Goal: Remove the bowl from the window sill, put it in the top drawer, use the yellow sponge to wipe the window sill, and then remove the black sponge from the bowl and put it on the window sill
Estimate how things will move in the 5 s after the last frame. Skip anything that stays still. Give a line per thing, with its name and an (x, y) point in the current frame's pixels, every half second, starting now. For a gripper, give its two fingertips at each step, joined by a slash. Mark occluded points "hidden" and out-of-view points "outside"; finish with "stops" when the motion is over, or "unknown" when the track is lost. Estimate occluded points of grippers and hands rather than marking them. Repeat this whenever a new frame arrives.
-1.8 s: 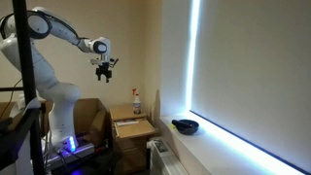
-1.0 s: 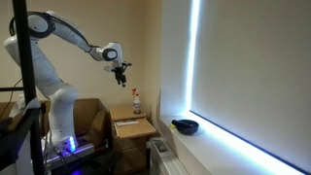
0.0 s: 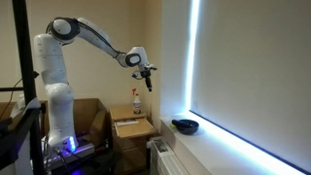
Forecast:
gripper: (151, 91)/(150, 88) (169, 94)/(172, 90) (171, 96)/(173, 93) (184, 105)/(185, 103) (185, 116)/(188, 115) (181, 121)/(182, 120) (184, 125)/(184, 124) (185, 127)/(186, 125) (184, 133)/(187, 131) stops

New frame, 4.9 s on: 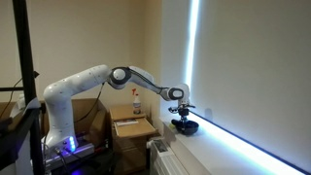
black bowl: (187, 127) (187, 121) (184, 115) (173, 112) (163, 114) (153, 121) (138, 122) (123, 119) (116, 118) (101, 108) (105, 104)
black sponge: (181, 124) (181, 119) (178, 113) (168, 109) (159, 111) (150, 117) (136, 119) (123, 117) (117, 116) (103, 106) (106, 103)
gripper: (184, 133)/(185, 133) (183, 128)/(184, 127) (186, 118)/(186, 118) (176, 114)/(175, 114) (172, 116)/(171, 116) (160, 123)/(160, 123) (147, 123)/(146, 123) (133, 120)/(133, 120) (128, 121)/(127, 121) (110, 110)/(109, 109) (114, 108)/(113, 108)

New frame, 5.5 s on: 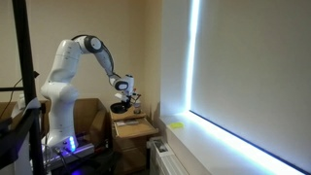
black bowl: (119, 108) (116, 111) (112, 114) (113, 108) (117, 111) (118, 115) (114, 121) (117, 119) (129, 115) (132, 120) (127, 123)
black sponge: (120, 107) (117, 110) (114, 113) (115, 107) (119, 110) (119, 114) (116, 120) (119, 118) (130, 114) (134, 119) (129, 122)
gripper: (127, 111)/(126, 111) (127, 115)/(126, 115) (121, 117)/(120, 117) (121, 111)/(120, 110) (126, 115)/(125, 115) (126, 116)/(126, 115) (123, 123)/(123, 123) (124, 121)/(124, 121) (140, 115)/(139, 115) (139, 122)/(138, 122) (136, 127)/(135, 126)

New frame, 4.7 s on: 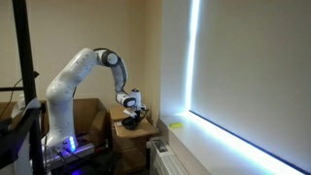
black bowl: (131, 123) (125, 124) (121, 124) stops
black sponge: (133, 122) (127, 123) (123, 123) (125, 122) stops
gripper: (138, 125)/(137, 125) (131, 127)/(131, 127) (125, 128)/(125, 127) (127, 128)/(127, 128) (128, 128)/(127, 126) (130, 123)/(127, 119) (141, 112)/(137, 108) (144, 99)/(140, 96) (164, 92)/(160, 89) (179, 101)/(177, 98) (176, 110)/(172, 107)

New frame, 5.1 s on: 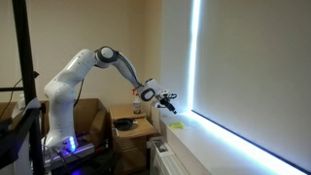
gripper: (176, 113)/(171, 111) (176, 121)/(171, 120) (172, 125)/(167, 122) (172, 126)/(168, 123) (174, 125)/(169, 122) (177, 122)/(173, 119) (178, 126)/(174, 123) stops

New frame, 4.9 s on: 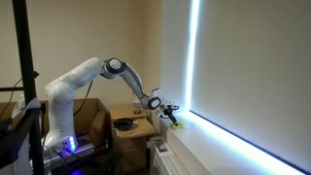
yellow sponge: (177, 125) (175, 125) (175, 125) (175, 125) (175, 125) (170, 123) (167, 122) stops
gripper: (177, 125)/(175, 124) (177, 126)/(173, 123) (177, 126)/(173, 124) (175, 125)/(174, 124) (175, 125)/(174, 125) (169, 123)/(169, 123) (164, 120)/(164, 120) (174, 126)/(174, 126) (176, 125)/(175, 123) (168, 117)/(165, 113) (164, 119)/(162, 114)

